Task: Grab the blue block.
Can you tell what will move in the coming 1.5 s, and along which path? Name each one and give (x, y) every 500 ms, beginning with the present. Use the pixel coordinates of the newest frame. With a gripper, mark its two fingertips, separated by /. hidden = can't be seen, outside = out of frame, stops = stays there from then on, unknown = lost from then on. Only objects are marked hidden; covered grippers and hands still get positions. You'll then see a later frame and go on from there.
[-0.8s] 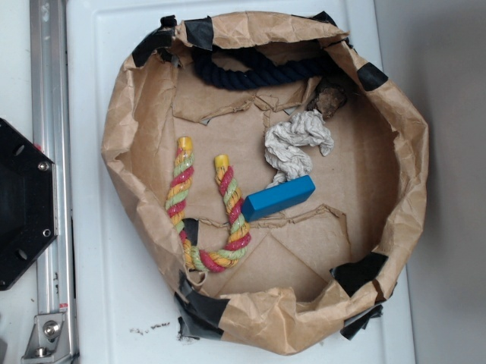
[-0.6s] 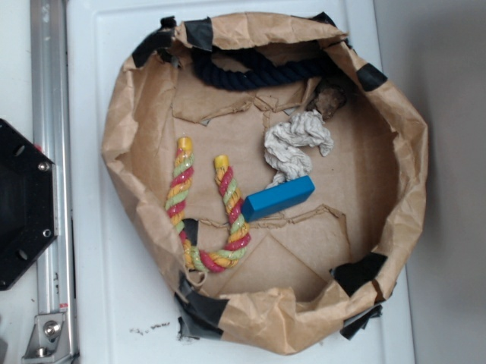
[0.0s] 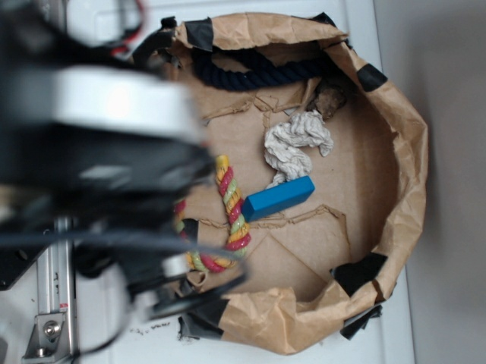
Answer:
robot's right gripper: (125, 144)/(153, 250) (234, 128)/(258, 203) (275, 197)/(288, 263) (281, 215)/(287, 254)

